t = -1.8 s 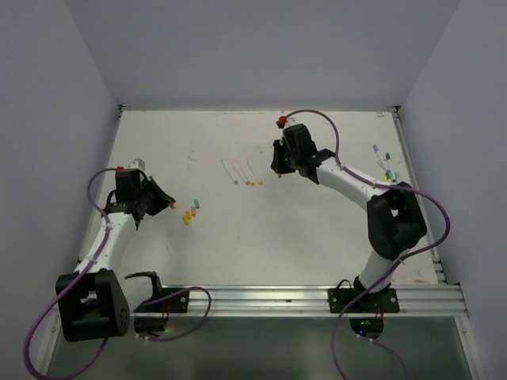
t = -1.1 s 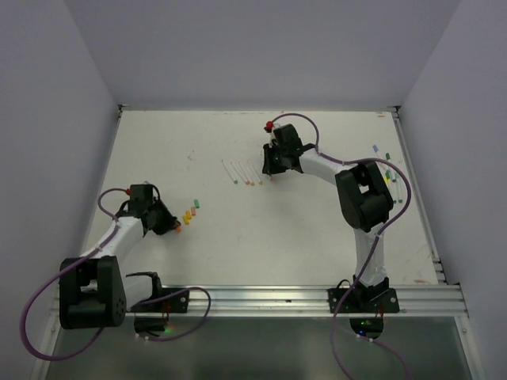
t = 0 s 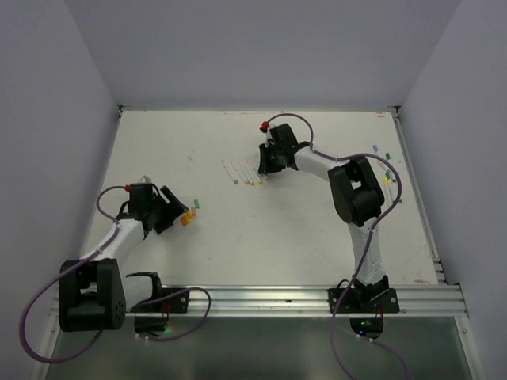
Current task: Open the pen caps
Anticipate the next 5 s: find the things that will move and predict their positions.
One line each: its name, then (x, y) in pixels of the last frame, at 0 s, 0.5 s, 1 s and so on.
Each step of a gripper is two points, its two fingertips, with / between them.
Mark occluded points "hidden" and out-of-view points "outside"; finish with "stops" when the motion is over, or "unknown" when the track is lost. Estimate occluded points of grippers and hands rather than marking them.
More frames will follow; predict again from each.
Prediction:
white pen with blue tip: (382, 161) (382, 161) (382, 161) hidden (382, 161) (382, 161) (376, 161) (363, 158) (312, 177) (256, 199) (244, 197)
blue pen cap: (375, 148) (375, 148) (375, 148) hidden hidden hidden hidden hidden hidden (245, 184) (235, 182)
robot's left gripper: (172, 222)/(187, 209) (166, 209)/(183, 195) (186, 199)/(204, 188) (200, 188)/(218, 179) (208, 193)/(225, 185) (210, 194)/(227, 187) (211, 194)/(227, 187) (211, 192)/(228, 185) (220, 180)/(233, 176) (228, 179)/(237, 175) (228, 179)/(236, 174)
robot's right gripper: (261, 172)/(262, 171) (257, 172)/(265, 170) (315, 144)/(330, 147) (356, 165)/(372, 170) (369, 157)/(389, 161) (366, 156)/(386, 158) (370, 157)/(374, 157) (372, 166)/(372, 166) (307, 155)/(307, 155) (248, 195)/(249, 195) (239, 188)/(240, 188)

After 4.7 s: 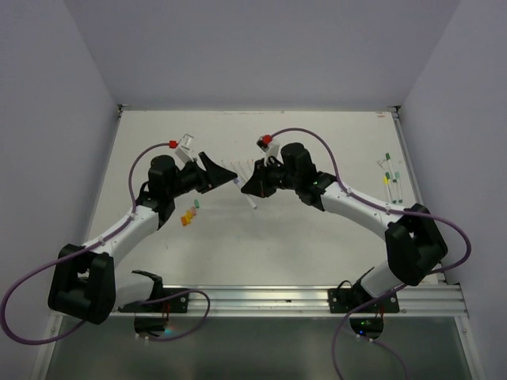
white pen with blue tip: (247, 196) (241, 197) (235, 199) (230, 200) (231, 200) (231, 199) (231, 199) (234, 208) (256, 202) (284, 165) (277, 169)
blue pen cap: (237, 182) (234, 182) (231, 183) (229, 183) hidden hidden hidden hidden hidden hidden (178, 223)
robot's left gripper: (228, 179)/(236, 174) (229, 178)/(235, 174) (230, 177)/(234, 175) (232, 178)/(232, 178) (230, 176)/(230, 176) (227, 178)/(232, 174) (228, 179)/(229, 179) (223, 182)/(223, 182) (190, 158)/(190, 158) (174, 195)/(175, 195) (178, 224)/(178, 223)
robot's right gripper: (243, 189)/(243, 189) (236, 191)/(236, 191) (233, 191)/(233, 191) (229, 192)/(233, 190) (225, 198)/(226, 198) (224, 200)/(226, 199) (223, 199)/(225, 198) (222, 203)/(224, 202) (243, 220)/(246, 219) (280, 156)/(282, 155) (274, 171)/(276, 171)

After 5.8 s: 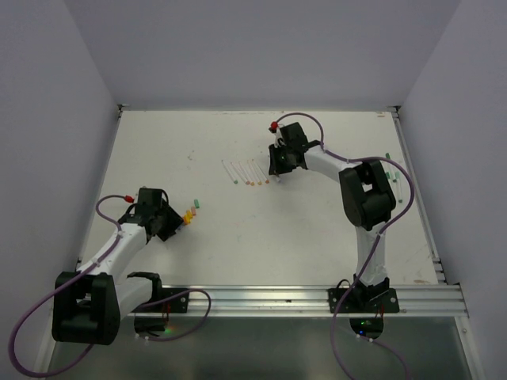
white pen with yellow tip: hidden (387, 195) (387, 195) (387, 195) (387, 195) (387, 195) (387, 195) (387, 195) (387, 194) (371, 187) (329, 176)
yellow pen cap: hidden (385, 180) (385, 180) (385, 180) hidden hidden hidden hidden hidden hidden (323, 158)
robot's left gripper: (175, 231)/(183, 222) (172, 213)/(183, 202) (191, 192)/(200, 182) (216, 190)/(226, 184) (227, 195)/(237, 191) (230, 195)/(240, 191) (231, 195)/(241, 192) (232, 195)/(241, 191) (232, 195)/(242, 192) (232, 195)/(241, 191) (228, 189)/(238, 185)
robot's right gripper: (271, 173)/(273, 172) (270, 170)/(272, 169) (267, 171)/(279, 169) (362, 158)/(377, 164) (378, 185)/(393, 193) (377, 189)/(392, 196) (378, 189)/(392, 196) (378, 188)/(393, 195) (378, 193)/(392, 200) (378, 194)/(379, 194) (335, 180)/(336, 180)

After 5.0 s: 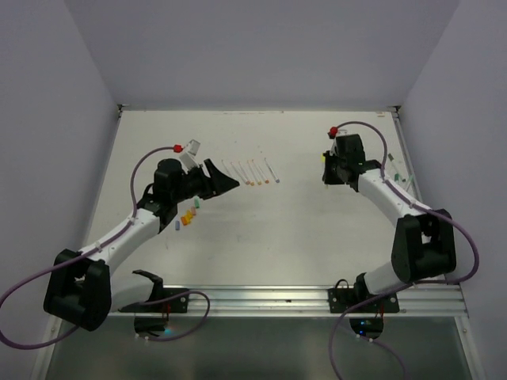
white pen with yellow tip: (326, 175) (259, 191) (247, 196) (245, 196) (249, 200) (258, 205) (265, 203) stops
yellow pen cap: (323, 158) (249, 176) (237, 181) (236, 180) (225, 173) (207, 160) (213, 208) (206, 230) (200, 233) stops
robot's left gripper: (229, 186)/(238, 183) (238, 177)/(246, 173) (240, 175)/(245, 173) (242, 173)/(242, 172) (227, 158)/(228, 158) (209, 156)/(209, 155) (215, 202)/(216, 202) (204, 230)/(205, 229) (197, 232)/(201, 230) (195, 228)/(205, 222) (219, 170)/(234, 165)
robot's right gripper: (325, 178)/(325, 178) (261, 195)/(261, 195) (249, 197)/(249, 197) (238, 198)/(247, 192) (233, 191)/(234, 190) (255, 201)/(256, 200) (264, 199)/(265, 199) (258, 205)/(268, 201) (255, 200)/(270, 194) (265, 188)/(282, 184) (361, 170)/(380, 178)

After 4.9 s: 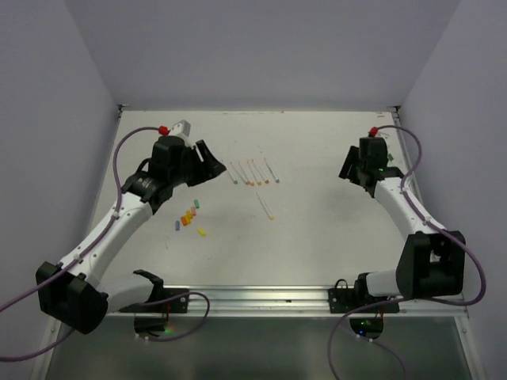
white pen with dark green tip: hidden (396, 192) (396, 192) (396, 191) (393, 191) (342, 196) (286, 200) (253, 198) (249, 193) stops
robot's left gripper: (210, 174)/(224, 169) (231, 176)/(245, 173) (236, 179)/(250, 177) (239, 177)/(252, 175) (236, 175)/(250, 173) (232, 177)/(242, 172) (235, 169)/(244, 163) (236, 171)/(244, 165) (239, 175)/(247, 169) (242, 179)/(247, 175) (246, 178)/(246, 178)
robot's right gripper: (345, 173)/(363, 179) (386, 174)/(405, 183) (384, 180)/(403, 189) (385, 185)/(400, 190) (393, 191)/(393, 191) (346, 161)/(347, 161) (270, 195)/(270, 195) (252, 195)/(252, 195) (247, 189)/(247, 189) (245, 188)/(246, 188) (246, 192)/(247, 192)

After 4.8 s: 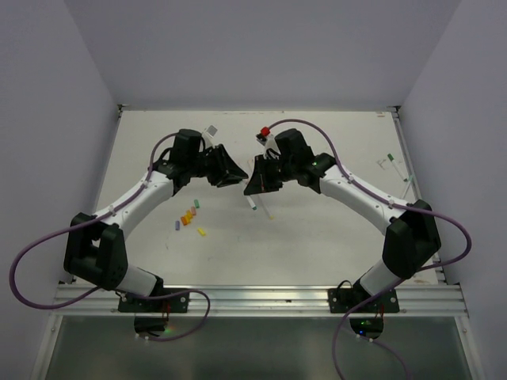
white pen with dark green tip: (248, 196) (247, 197) (248, 197) (249, 209) (268, 215) (285, 211) (277, 211) stops
robot's left gripper: (243, 180)/(247, 176) (246, 178)/(246, 178) (247, 178)/(247, 178) (242, 177)/(242, 177) (217, 166)/(217, 165) (222, 213)/(222, 213) (213, 225)/(213, 224) (204, 233)/(206, 232) (199, 235)/(209, 231) (210, 179)/(232, 174) (228, 182)/(249, 185)
robot's right gripper: (246, 192)/(247, 192) (244, 192)/(249, 192) (242, 192)/(246, 192) (241, 197)/(242, 197) (265, 219)/(266, 219) (287, 209)/(288, 208) (277, 209)/(281, 208) (267, 203)/(278, 201) (266, 200)/(277, 198) (328, 153)/(342, 161) (374, 178)/(394, 190)

